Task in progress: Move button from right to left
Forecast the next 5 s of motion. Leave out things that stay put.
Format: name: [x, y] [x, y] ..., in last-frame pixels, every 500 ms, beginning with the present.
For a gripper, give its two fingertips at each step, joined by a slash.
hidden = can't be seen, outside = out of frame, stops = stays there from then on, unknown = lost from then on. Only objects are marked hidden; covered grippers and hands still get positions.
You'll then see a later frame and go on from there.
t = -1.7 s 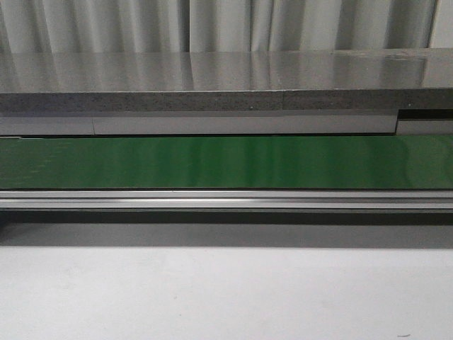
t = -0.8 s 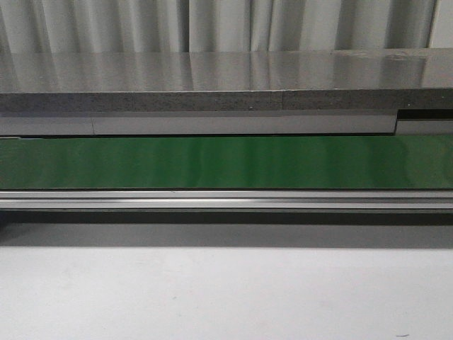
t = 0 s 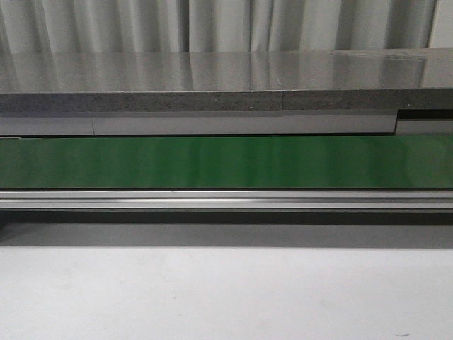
black push button with yellow cap: hidden hidden hidden hidden [452, 149] [440, 149] [415, 149] [384, 149] [351, 150] [317, 150] [284, 151]

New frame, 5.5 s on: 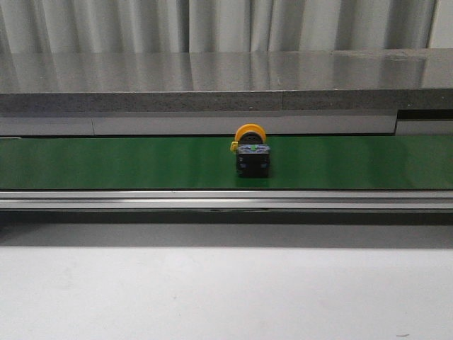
black push button with yellow cap: [251, 151] [219, 151] [189, 151] [159, 151] [127, 151] [96, 152] [66, 152] [45, 125] hidden hidden hidden
black robot gripper: outside outside outside outside [0, 120]/[64, 111] [39, 126]/[120, 116] [28, 159]/[98, 161] [26, 146]/[55, 138] outside outside outside

